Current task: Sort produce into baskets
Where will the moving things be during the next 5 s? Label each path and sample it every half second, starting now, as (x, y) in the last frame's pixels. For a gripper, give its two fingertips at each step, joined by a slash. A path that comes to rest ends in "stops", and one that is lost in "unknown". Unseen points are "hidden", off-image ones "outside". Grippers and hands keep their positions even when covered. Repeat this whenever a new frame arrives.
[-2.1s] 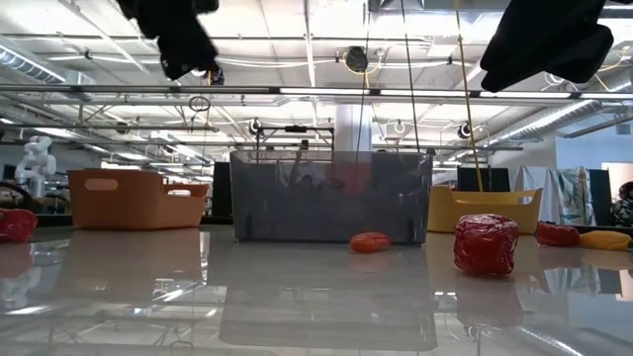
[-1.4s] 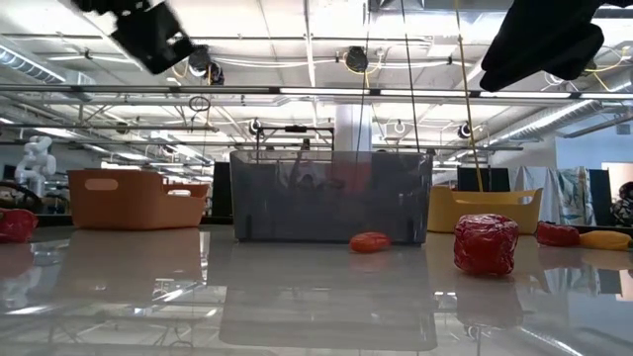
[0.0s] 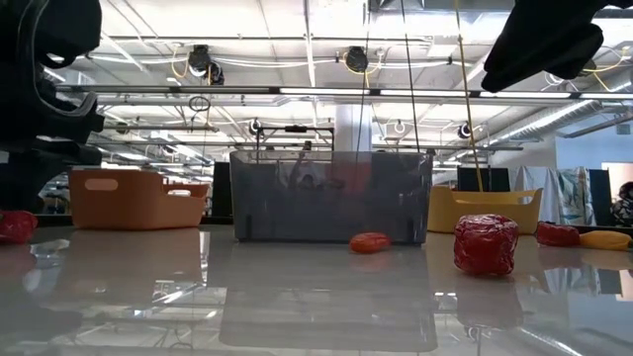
small orange toy carrot: hidden hidden hidden (140, 96) (155, 122) (162, 132) hidden hidden hidden hidden hidden
yellow-orange toy vegetable: (604, 239) (604, 239) (604, 239) (604, 239) (604, 239) (604, 239) (604, 239) (604, 239) (604, 239) (603, 240) (512, 194)
robot's left gripper: outside outside outside (143, 103)/(139, 100) (155, 125)/(157, 124) (165, 138)/(170, 137) (190, 138)/(198, 134) (226, 96)/(231, 84) (239, 78)/(244, 63) (238, 74)/(244, 59) (224, 74)/(229, 60)
robot's right gripper: (485, 74)/(484, 88) (489, 78)/(487, 92) (490, 79)/(487, 93) (485, 80)/(484, 93) (448, 72)/(451, 87) (521, 90)/(528, 96) (627, 108)/outside (629, 208)/outside (595, 239)/(607, 235) (605, 253)/(611, 252) (613, 201)/(615, 201)

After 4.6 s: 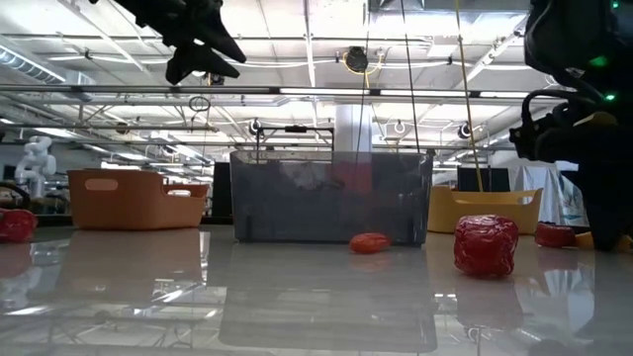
yellow-orange toy vegetable: (602, 240) (489, 183) (376, 125) (263, 67) hidden hidden hidden hidden hidden hidden hidden
robot's left gripper: (238, 73)/(244, 59) (215, 76)/(220, 62) (162, 101)/(170, 92) (130, 117)/(138, 113) (112, 122)/(117, 118) (99, 124)/(103, 122) (108, 123)/(113, 120) (146, 113)/(149, 108) (146, 118)/(150, 113) stops
robot's right gripper: (611, 252)/(615, 251) (578, 178)/(580, 178) (379, 79)/(382, 81) (256, 63)/(258, 66) (184, 109)/(186, 112) (167, 138)/(177, 149) (223, 150)/(237, 164) (335, 165)/(347, 166) (359, 201)/(372, 199) (360, 221)/(373, 219) (355, 232)/(367, 230)

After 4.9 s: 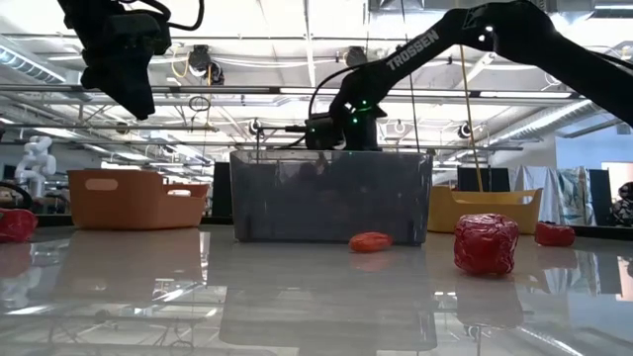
robot's left gripper: (146, 118)/(153, 112) (146, 118)/(153, 112) (146, 118)/(152, 113) (140, 120)/(143, 115) (134, 122)/(135, 116) (133, 122)/(135, 116) (134, 121)/(135, 116) (140, 119)/(140, 114) (196, 99)/(197, 91) (227, 105)/(227, 95) (227, 102)/(227, 91)
robot's right gripper: (357, 232)/(370, 230) (354, 231)/(361, 231) (346, 222)/(349, 222) (231, 150)/(234, 153) (174, 129)/(176, 132) (170, 130)/(176, 138) (172, 128)/(182, 141) (253, 98)/(266, 112) (329, 32)/(354, 50) (358, 114)/(405, 123) (353, 159)/(417, 166)

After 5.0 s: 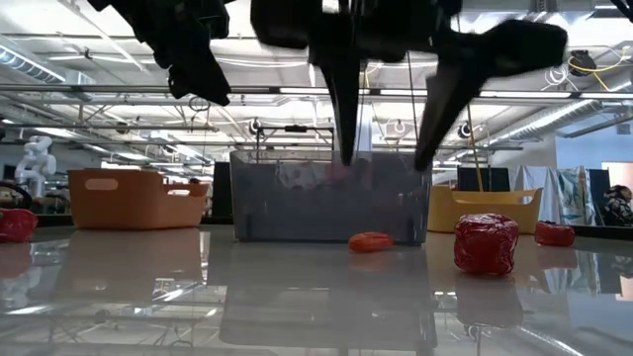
red-orange toy carrot: (370, 241) (370, 241) (376, 245) (353, 179) (295, 106) (242, 125) (202, 151) (178, 166) hidden hidden hidden
robot's left gripper: (227, 102)/(227, 91) (227, 102)/(227, 91) (224, 105)/(224, 94) (222, 108)/(223, 98) (191, 130)/(193, 123) (116, 140)/(123, 139) (106, 126)/(119, 122) (110, 125)/(124, 121) (114, 124)/(128, 120) (112, 122)/(116, 116) (162, 89)/(161, 78)
robot's right gripper: (353, 159)/(417, 166) (345, 233)/(406, 243) (358, 249)/(393, 255) (363, 183)/(371, 185) (291, 100)/(296, 103) (238, 116)/(241, 119) (189, 136)/(191, 139) (173, 161)/(179, 168) (172, 125)/(178, 147) (236, 122)/(250, 141) (403, 33)/(419, 58)

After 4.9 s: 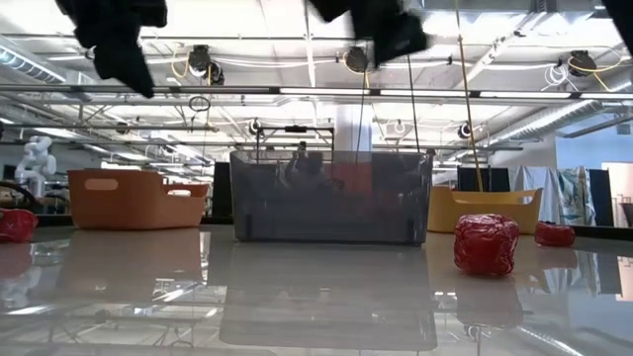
orange toy carrot: hidden hidden hidden hidden hidden hidden hidden (245, 56) (213, 103) (177, 155) (164, 176)
robot's left gripper: (151, 97)/(150, 87) (173, 97)/(172, 87) (179, 110)/(181, 99) (178, 109)/(182, 97) (178, 109)/(182, 97) (179, 109)/(182, 97) (179, 109)/(182, 97) (129, 124)/(129, 114) (65, 121)/(64, 111) (24, 107)/(30, 93) (45, 96)/(54, 78)
robot's right gripper: (353, 50)/(370, 74) outside outside outside outside outside outside (283, 53)/(284, 55) (188, 94)/(189, 95) (176, 145)/(177, 147) (163, 140)/(169, 149)

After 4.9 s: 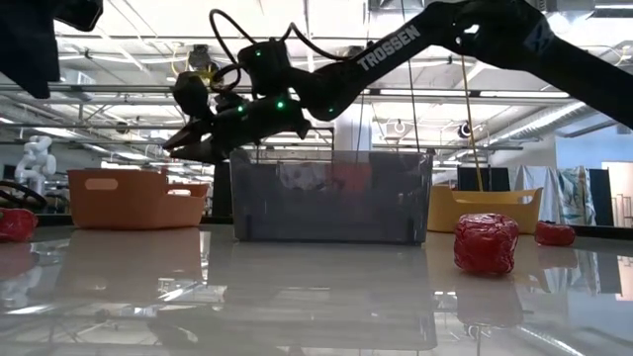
red toy bell pepper: (15, 225) (15, 225) (15, 225) (15, 225) (15, 225) (41, 202) (67, 179) (93, 155) (246, 121) (308, 110) (344, 177)
robot's left gripper: (42, 96)/(51, 79) (41, 104)/(45, 88) (35, 80)/outside outside (47, 173)/outside (55, 224)/outside (39, 234)/outside (98, 173)/(69, 172) (291, 81)/(283, 77) (311, 118)/(311, 113) (309, 123)/(309, 115)
robot's right gripper: (166, 142)/(171, 149) (163, 117)/(170, 132) (204, 50)/(211, 68) outside outside outside outside outside outside outside outside

